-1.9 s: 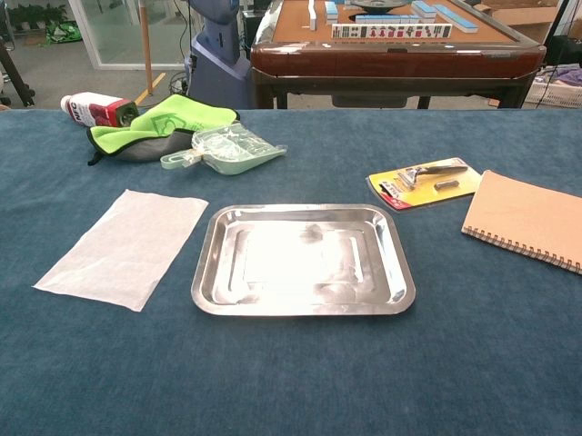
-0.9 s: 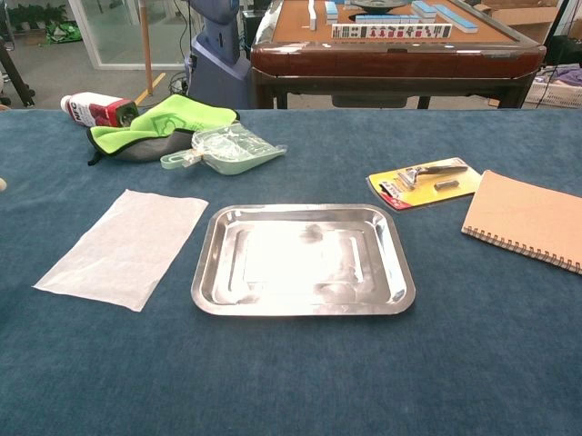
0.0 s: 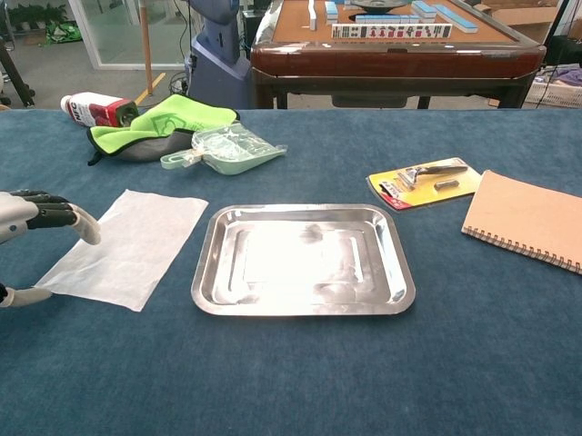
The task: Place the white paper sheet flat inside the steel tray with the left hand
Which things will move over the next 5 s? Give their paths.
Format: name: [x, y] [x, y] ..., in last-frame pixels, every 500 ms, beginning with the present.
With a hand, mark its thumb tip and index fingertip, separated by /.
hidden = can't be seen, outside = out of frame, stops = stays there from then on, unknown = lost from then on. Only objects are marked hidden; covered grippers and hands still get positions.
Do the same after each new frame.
white paper sheet: [126, 246] [126, 246] [126, 246] [131, 243] [140, 231] [146, 219] [184, 179] [276, 173] [307, 247] [286, 237] [276, 248]
left five-fingered robot hand: [51, 292]/[96, 243] [66, 302]/[107, 255] [75, 302]/[114, 255] [87, 296]/[121, 252] [103, 270]/[119, 246] [117, 245]/[114, 237] [167, 182]/[154, 176] [264, 163]/[248, 156] [285, 234]/[274, 227] [251, 246]/[277, 230] [248, 269]/[299, 251]

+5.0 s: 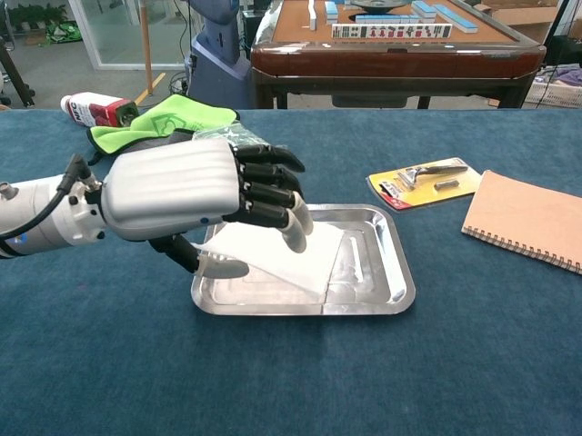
white paper sheet: [276, 248] [267, 245] [259, 240] [254, 240] [254, 240] [254, 240] [254, 241] [270, 249] [290, 256] [301, 260] [301, 260]
left five-fingered robot hand: [248, 269]/[299, 251] [221, 262]/[279, 238] [197, 248]/[264, 212] [164, 228]/[236, 181] [160, 196]/[221, 133] [237, 198]/[254, 188] [272, 223]/[276, 218] [293, 252]/[294, 245] [314, 268]/[314, 259] [314, 269]/[316, 258] [261, 255]/[268, 241]

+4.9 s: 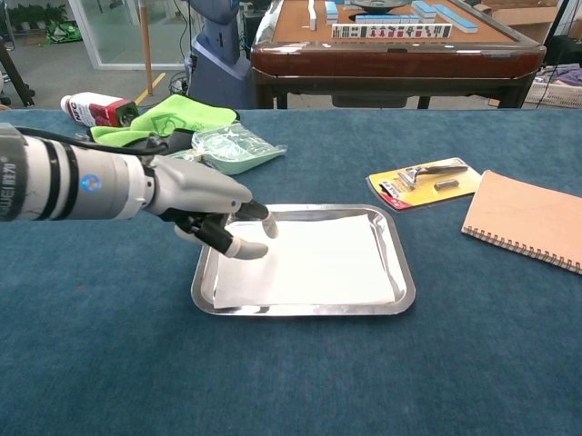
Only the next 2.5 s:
left five-fingered robot hand: [266, 250]/[273, 236] [239, 278]/[246, 262] [240, 275]/[246, 260] [211, 236]/[232, 206] [83, 197]/[116, 143] outside

